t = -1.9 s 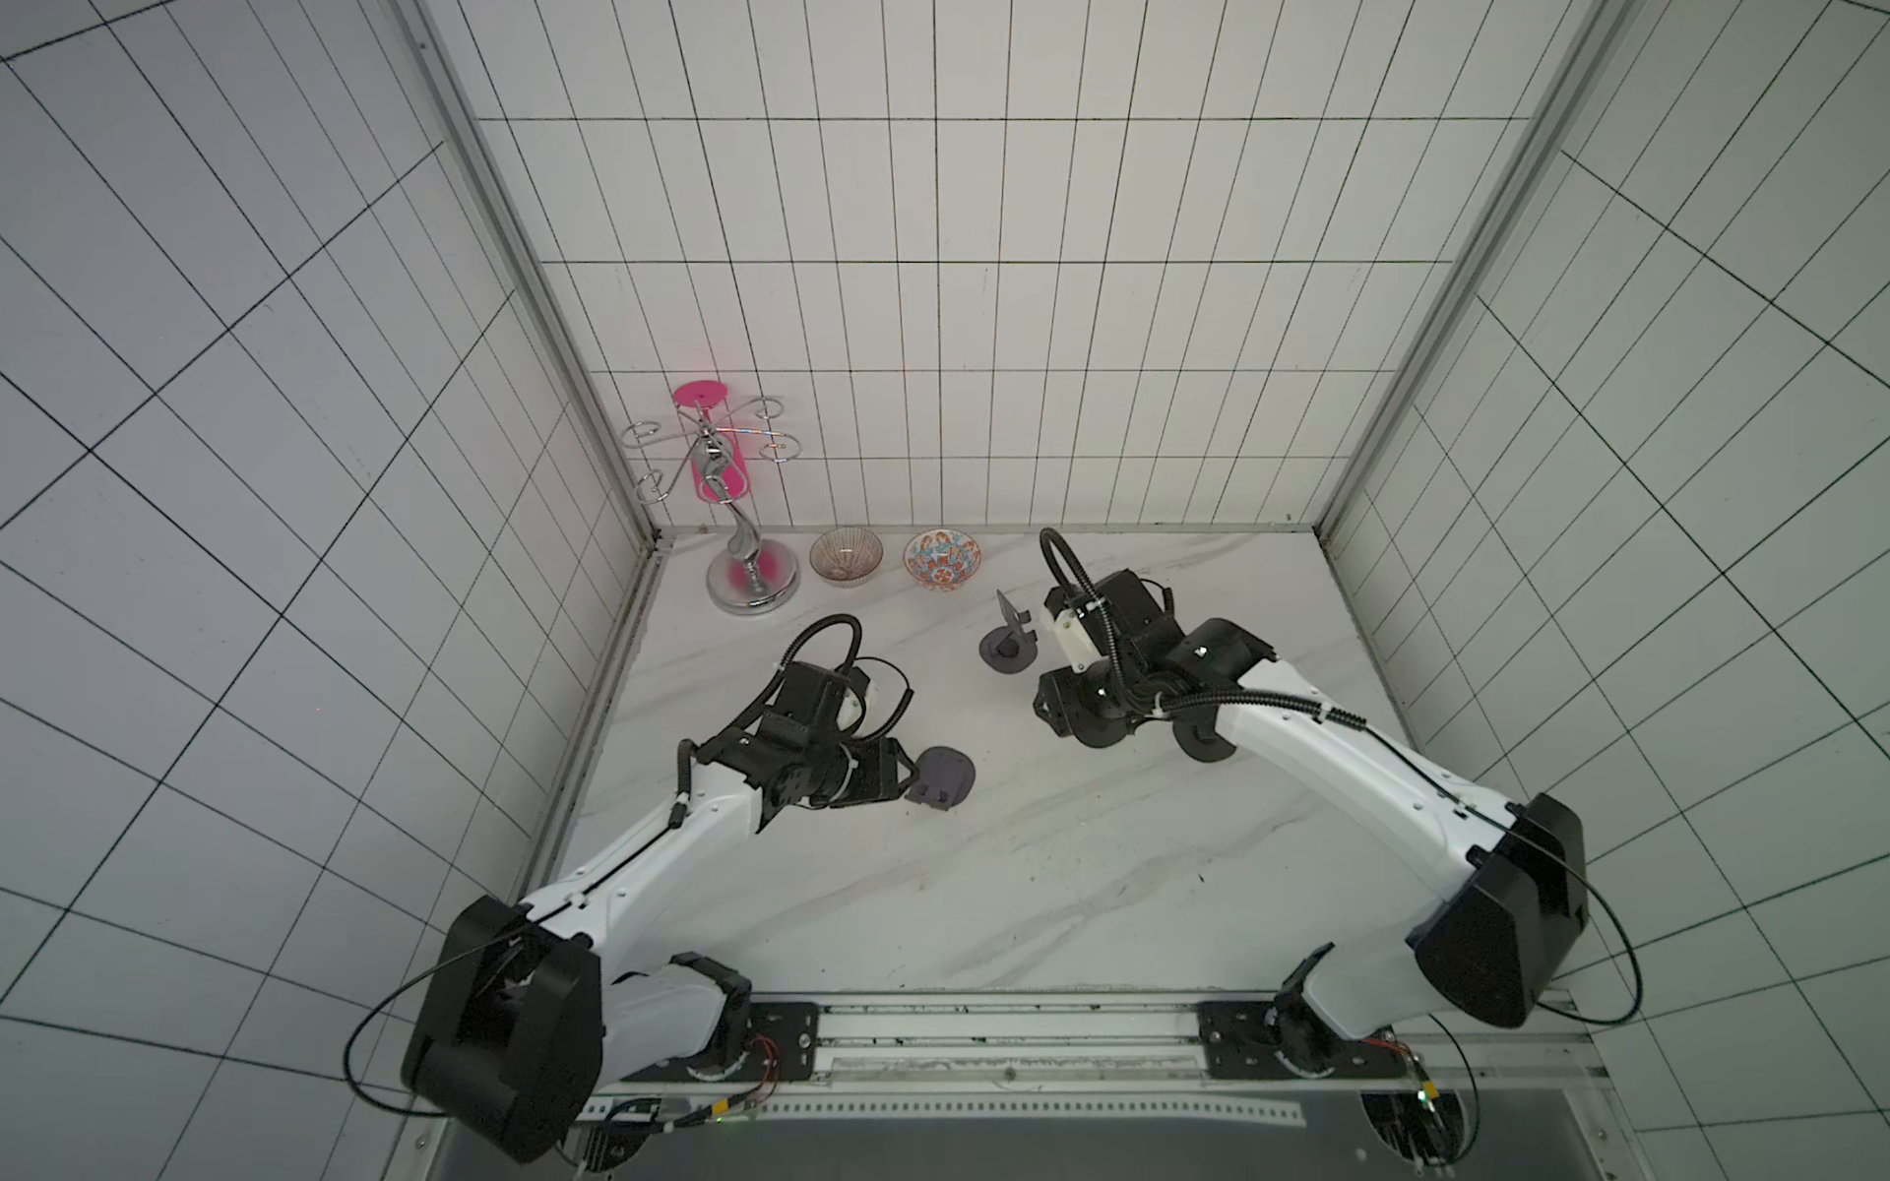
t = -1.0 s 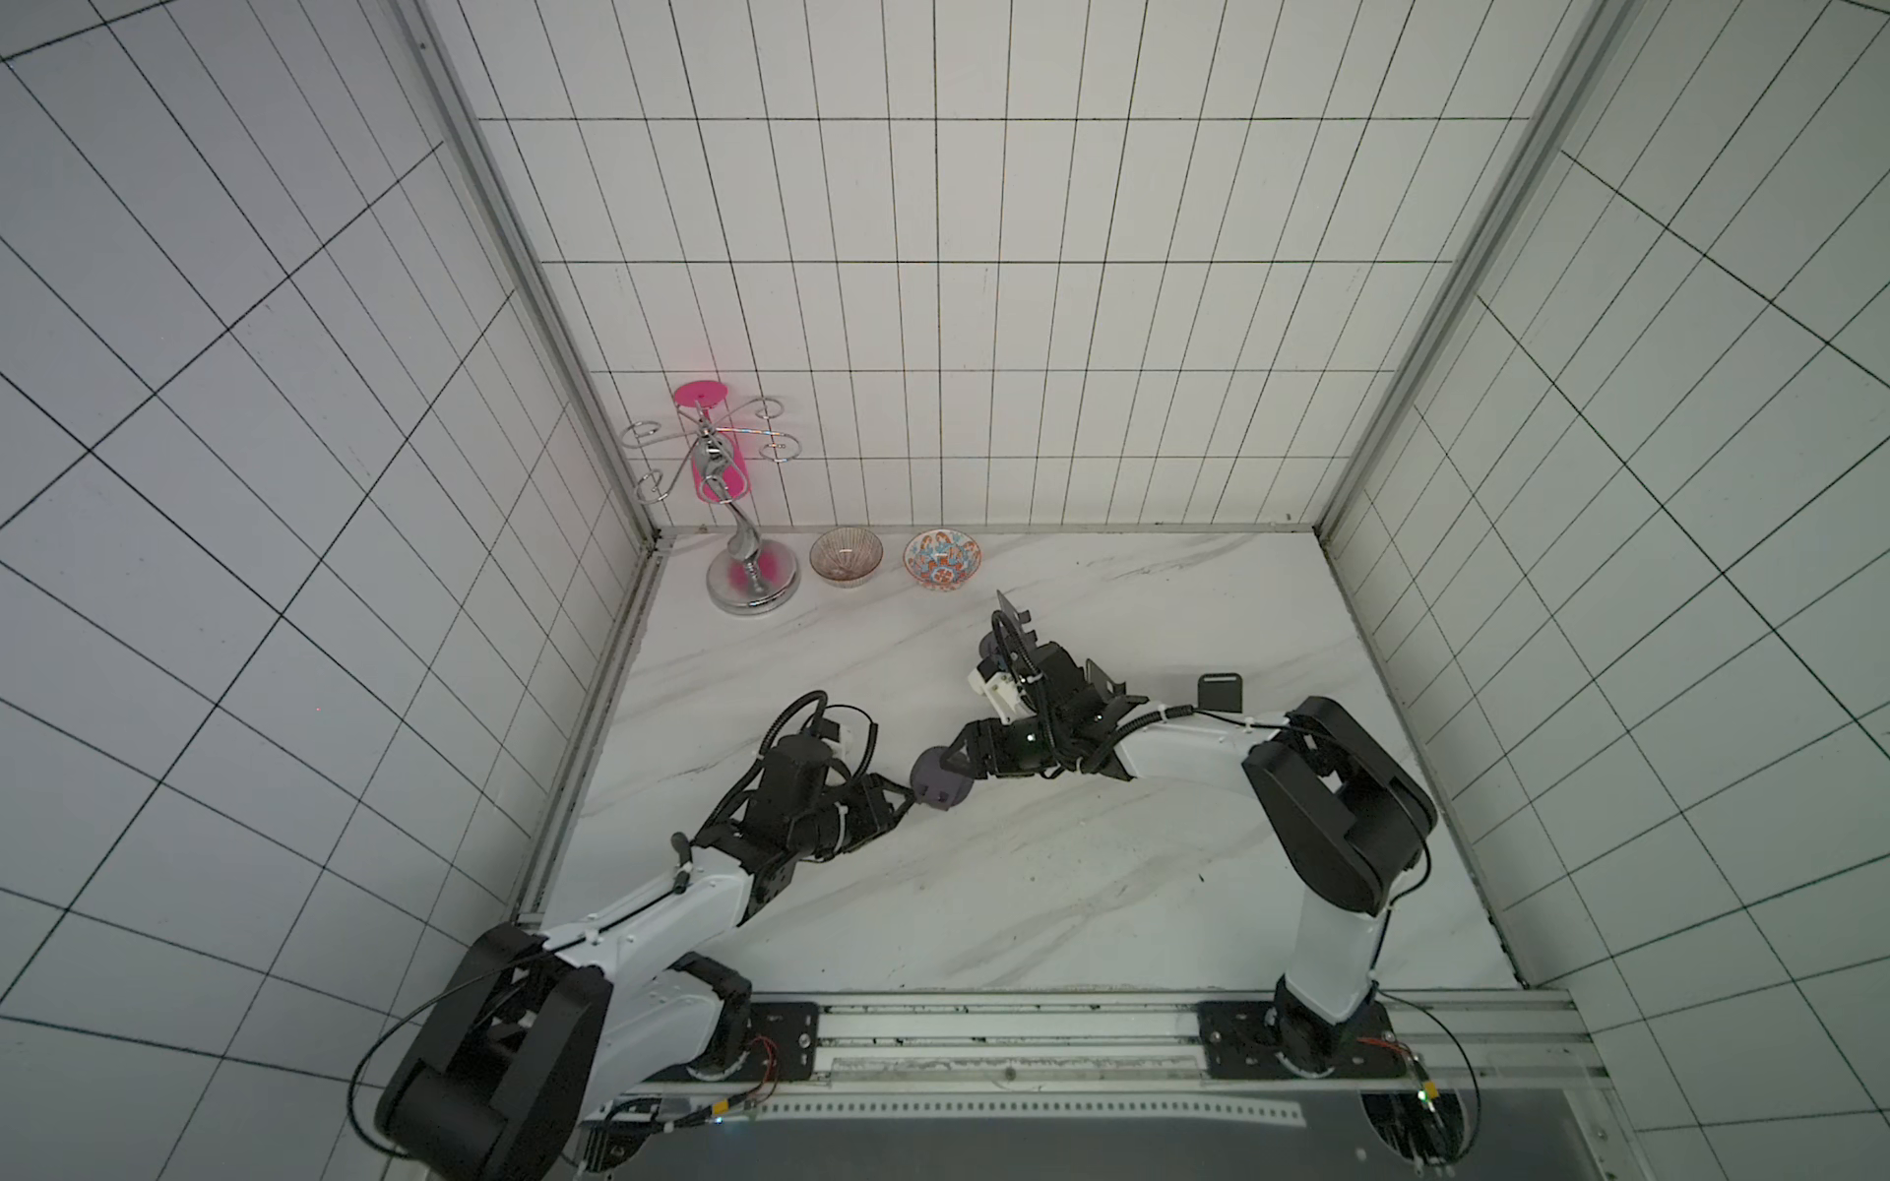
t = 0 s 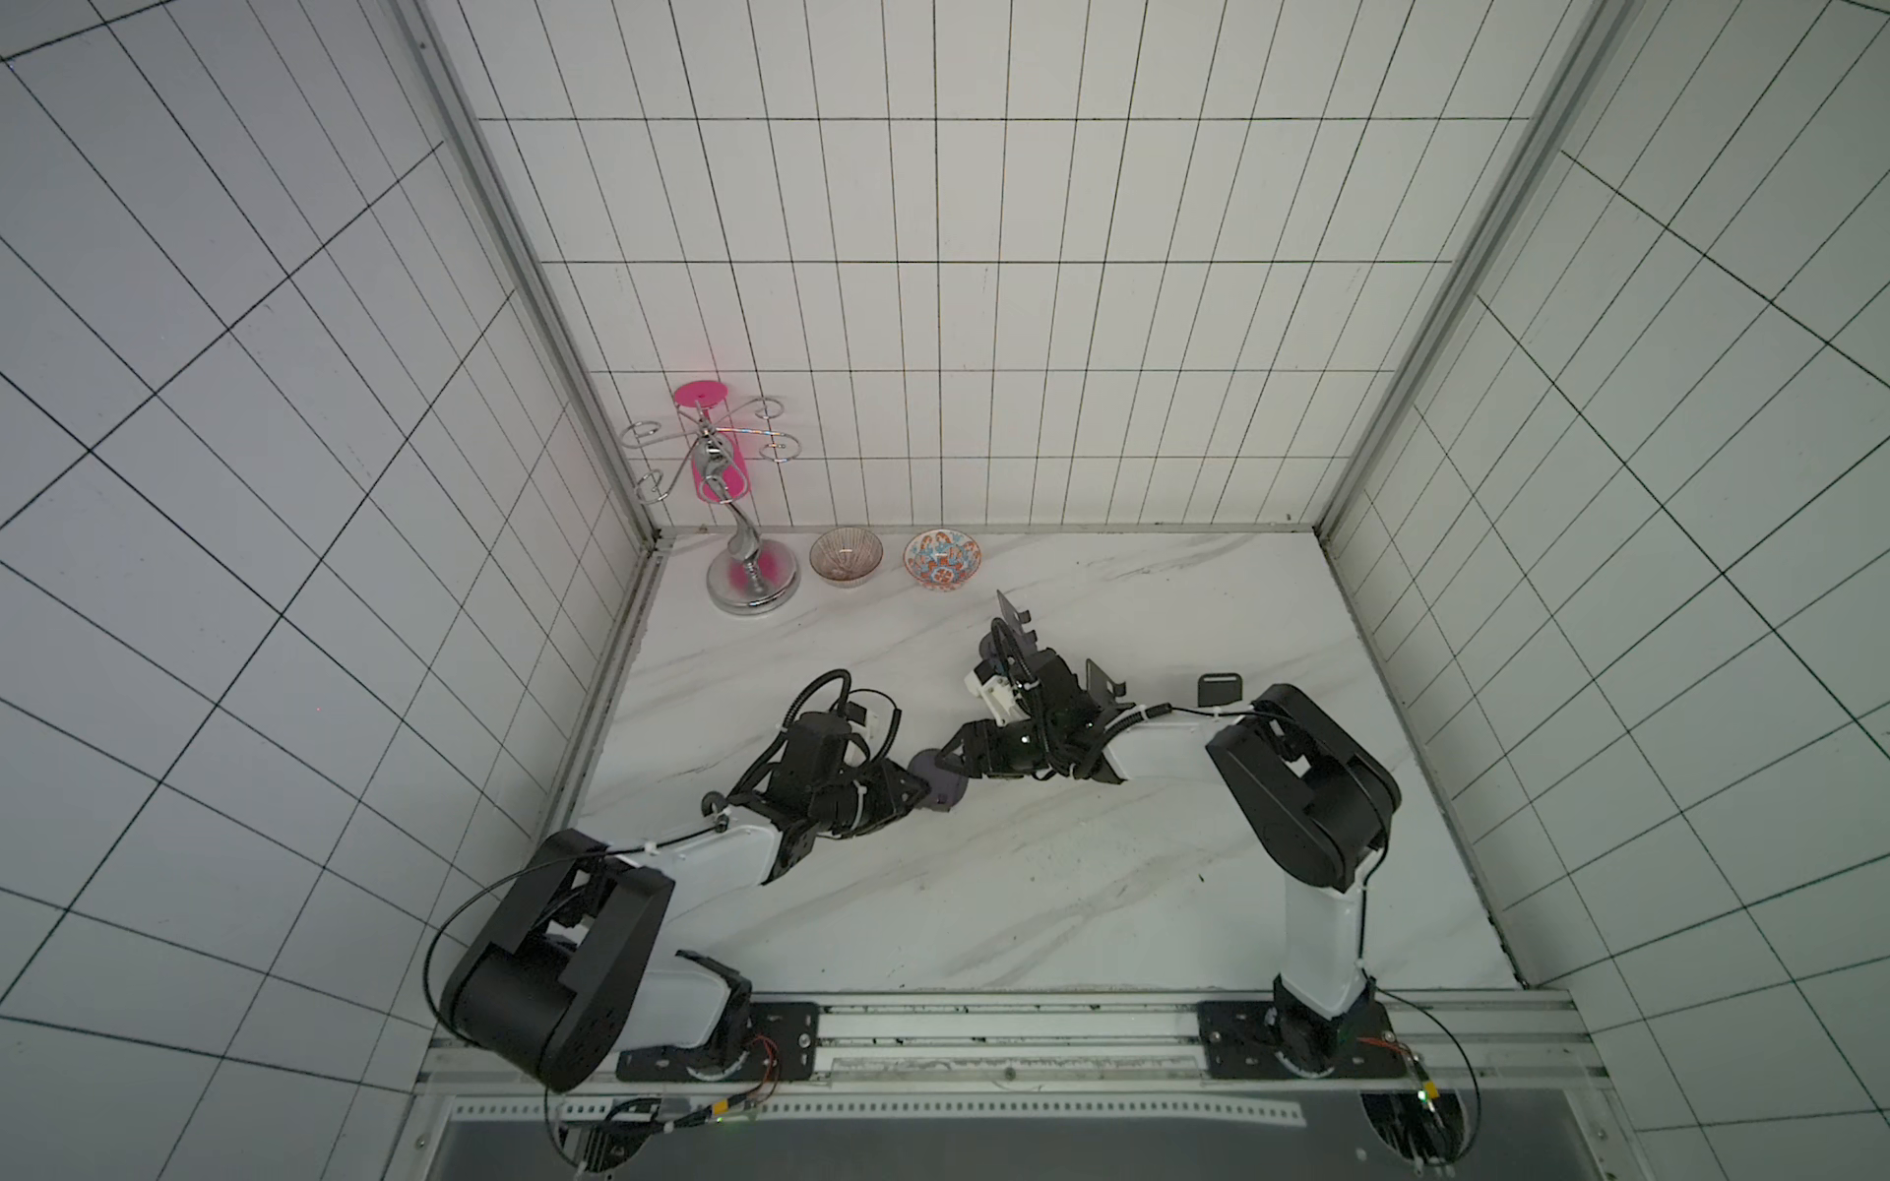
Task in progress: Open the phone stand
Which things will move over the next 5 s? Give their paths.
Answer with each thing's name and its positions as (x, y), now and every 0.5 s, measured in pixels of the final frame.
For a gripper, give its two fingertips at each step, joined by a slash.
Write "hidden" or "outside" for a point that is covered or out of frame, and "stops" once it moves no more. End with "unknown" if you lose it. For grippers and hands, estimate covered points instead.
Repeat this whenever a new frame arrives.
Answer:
gray folding phone stand: (936, 779) (934, 781) (934, 779) (944, 756) (978, 710) (990, 720) (973, 732) (962, 737) (955, 739) (952, 729) (953, 718)
robot's left gripper: (919, 795)/(929, 790) (921, 800)/(932, 795) (923, 788)/(932, 783) (866, 736)/(884, 724) (876, 724)/(886, 713) (919, 717)/(923, 716) (930, 720)/(933, 721) (933, 718)/(935, 718) (935, 710)/(935, 710) stops
robot's right gripper: (936, 761)/(960, 763) (939, 764)/(950, 765) (929, 752)/(930, 752) (952, 737)/(952, 738) (990, 671)/(990, 671) (996, 692)/(996, 692) (979, 696)/(979, 696) (975, 695)/(975, 695) (954, 705)/(954, 705) (951, 697)/(951, 701) (945, 688)/(945, 688)

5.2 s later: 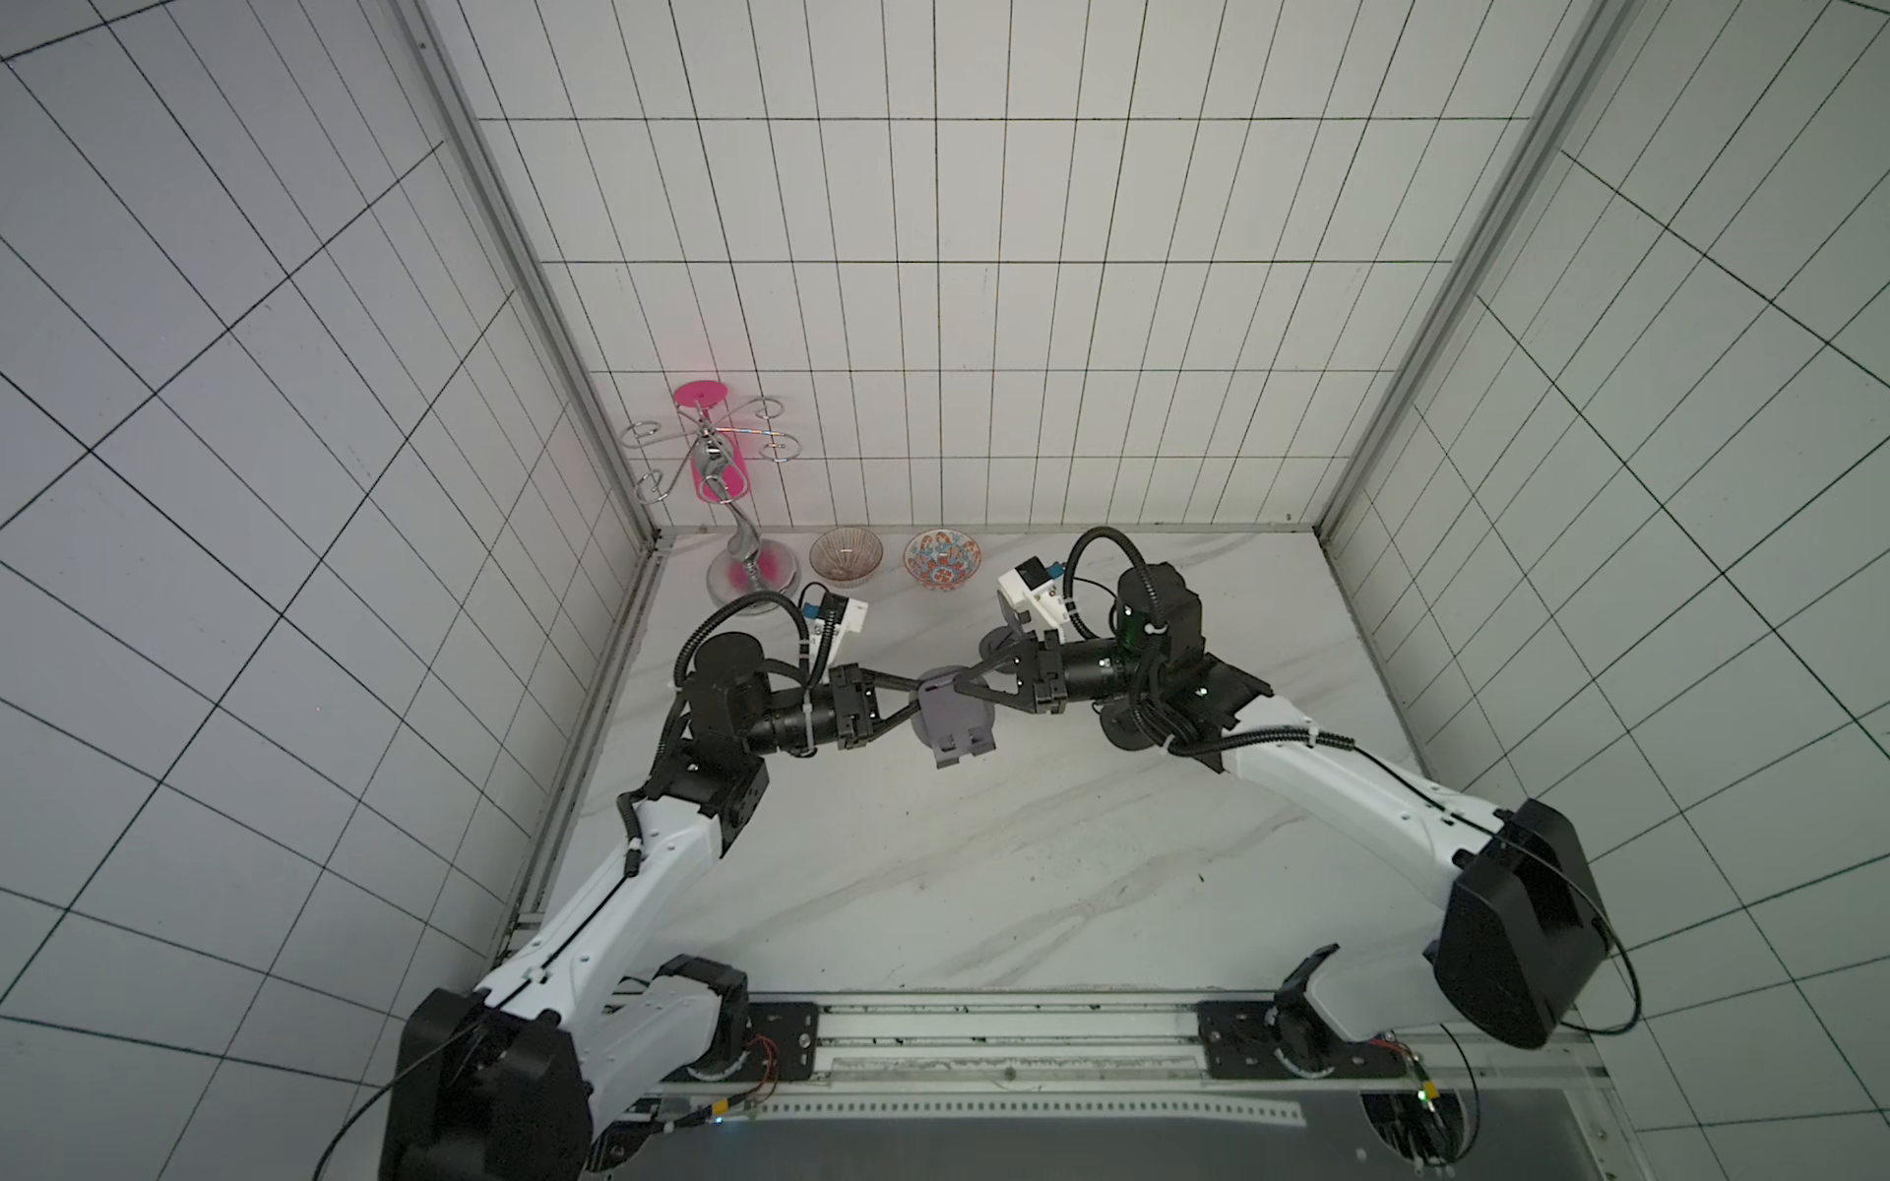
gray folding phone stand: (954, 715) (972, 725) (989, 723) (1009, 714) (1022, 712) (1026, 723) (1028, 729) (1029, 738) (1037, 738) stops
robot's left gripper: (938, 695)/(938, 695) (959, 711)/(959, 711) (975, 726)/(975, 726) (995, 719)/(995, 719) (1001, 727)/(1001, 727) (1010, 733)/(1011, 733) (1000, 747)/(1000, 747) (1002, 747)/(1003, 747) (1013, 756)/(1014, 755) stops
robot's right gripper: (951, 687)/(952, 687) (969, 696)/(970, 696) (987, 655)/(988, 655) (1036, 641)/(1037, 641) (1040, 654)/(1041, 653) (1063, 672)/(1072, 664) (1082, 648)/(1107, 630) (1070, 689)/(1096, 681) (1050, 691)/(1064, 682) (1048, 698)/(1049, 697) (1049, 716)/(1050, 715)

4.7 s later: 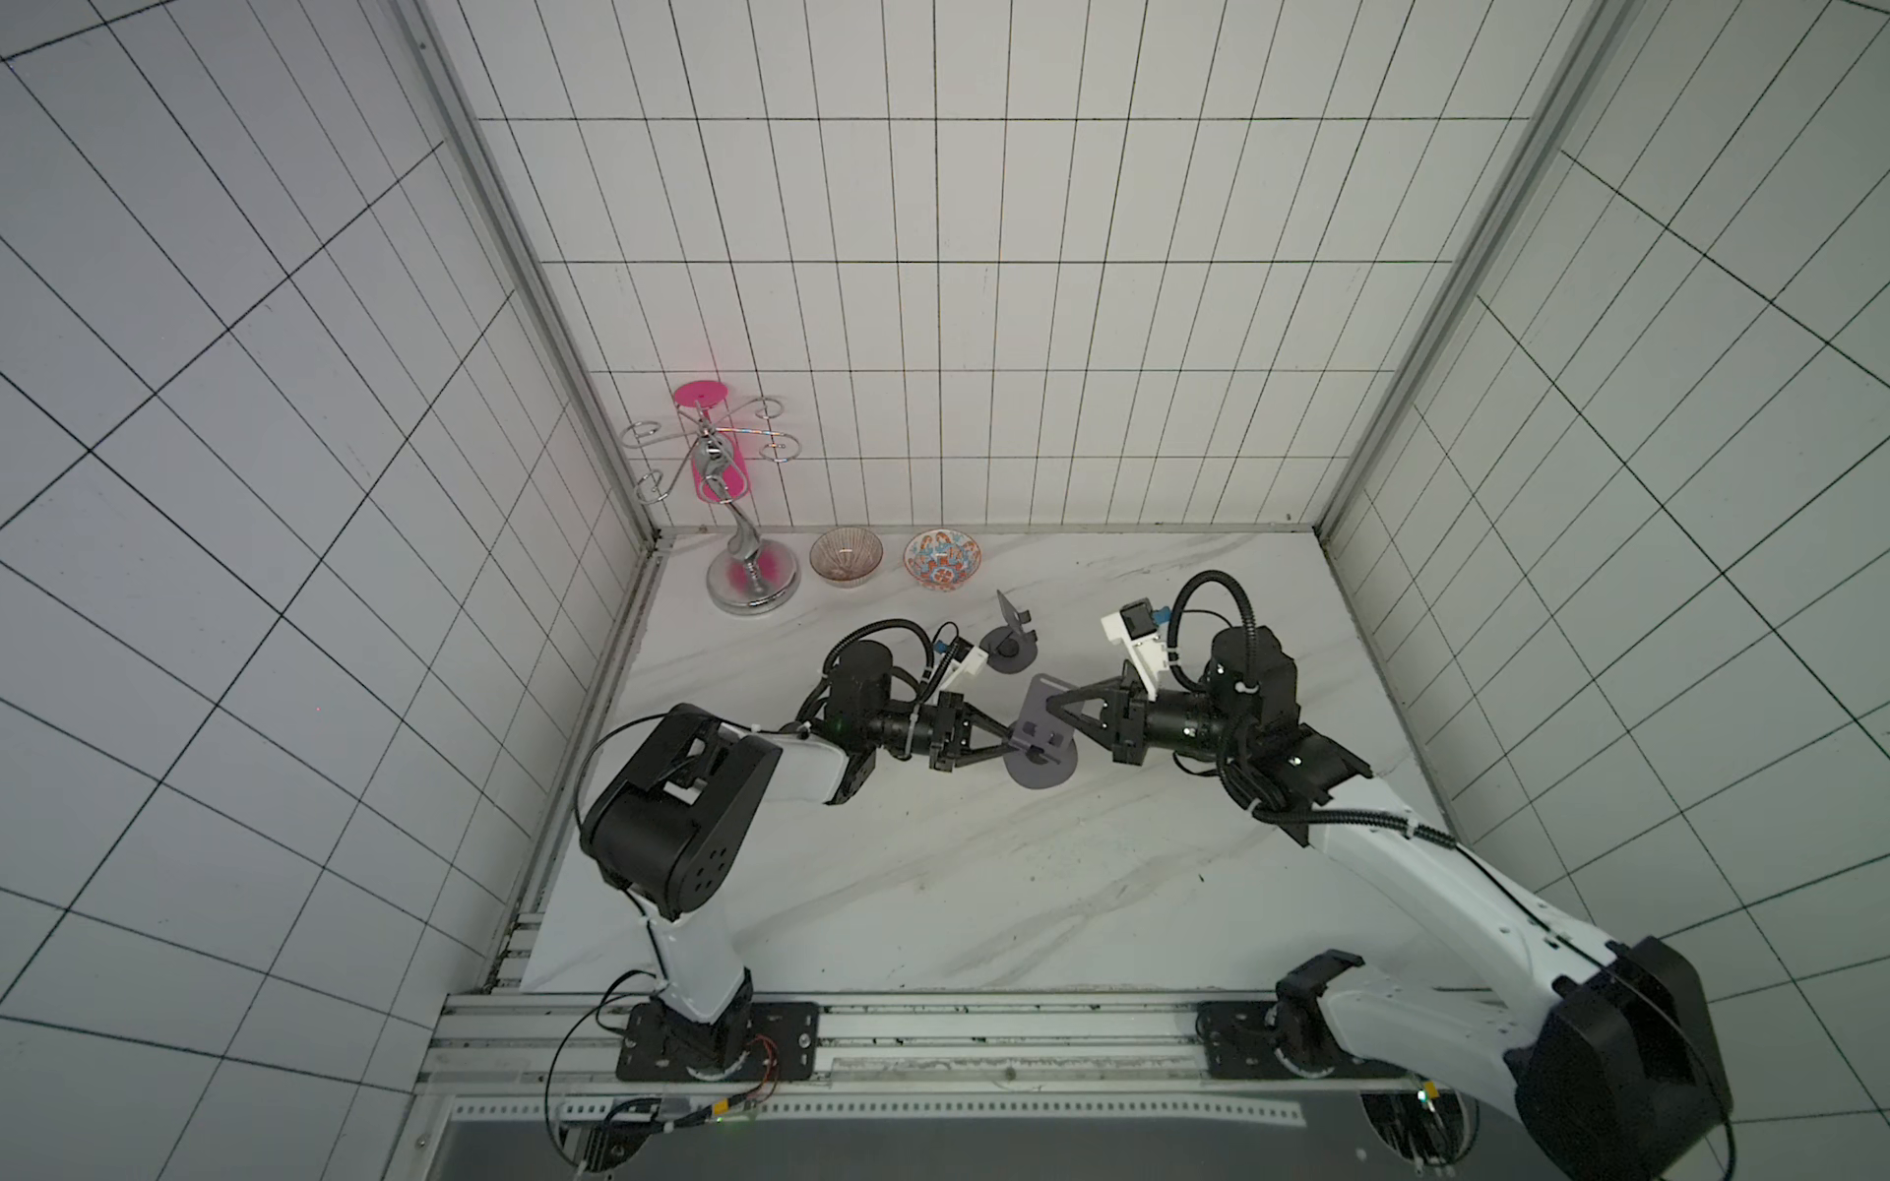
dark gray phone stand: hidden hidden hidden hidden (1211, 717) (1211, 717) hidden hidden (1211, 717) (1173, 716) (1170, 715)
robot's left gripper: (1021, 744)/(1021, 744) (1023, 753)/(1023, 753) (1018, 751)/(1018, 751) (971, 717)/(975, 702) (939, 716)/(949, 704) (932, 731)/(944, 719) (898, 704)/(936, 689) (764, 682)/(835, 673) (745, 687)/(816, 685) (739, 674)/(809, 672) (738, 670)/(808, 668)
robot's right gripper: (1049, 703)/(1050, 702) (1048, 721)/(1049, 720) (1046, 724)/(1047, 723) (1054, 724)/(1055, 723) (1029, 743)/(1030, 743) (1016, 733)/(1030, 725) (1054, 688)/(1094, 666) (1172, 665)/(1254, 660) (1266, 693)/(1340, 721) (1203, 683)/(1273, 690) (1202, 683)/(1272, 689)

